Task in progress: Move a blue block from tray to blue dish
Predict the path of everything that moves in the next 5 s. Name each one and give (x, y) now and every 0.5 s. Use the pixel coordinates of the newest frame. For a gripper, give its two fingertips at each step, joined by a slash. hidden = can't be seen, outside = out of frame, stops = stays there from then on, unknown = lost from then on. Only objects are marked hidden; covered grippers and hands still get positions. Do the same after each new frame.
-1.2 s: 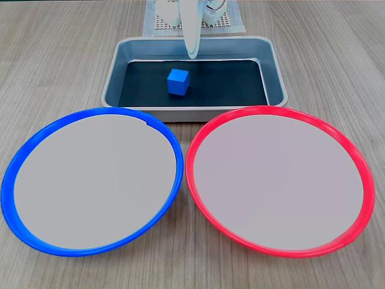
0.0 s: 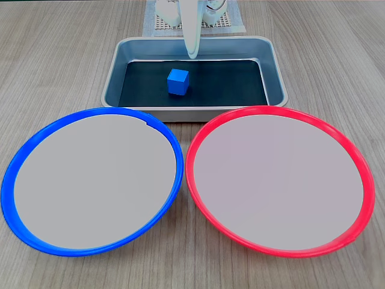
blue block: (178, 82) (178, 82) (178, 82) (178, 82) (176, 82) (172, 76) (155, 91) (119, 144) (97, 183) (97, 194) (97, 194)
white robot gripper: (192, 58)/(192, 54) (153, 23)/(156, 16) (167, 24)/(178, 24) (162, 51)/(187, 54) (154, 75)/(188, 78) (157, 79)/(185, 82) (145, 92)/(168, 99) (109, 140)/(133, 155) (86, 169)/(116, 188) (90, 127)/(121, 135) (122, 62)/(136, 57)

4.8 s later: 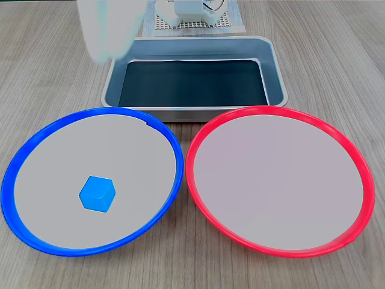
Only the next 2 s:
white robot gripper: (100, 64)/(118, 58) (154, 60)/(162, 55) (207, 57)/(206, 52) (203, 58)/(202, 54) (203, 58)/(202, 54)

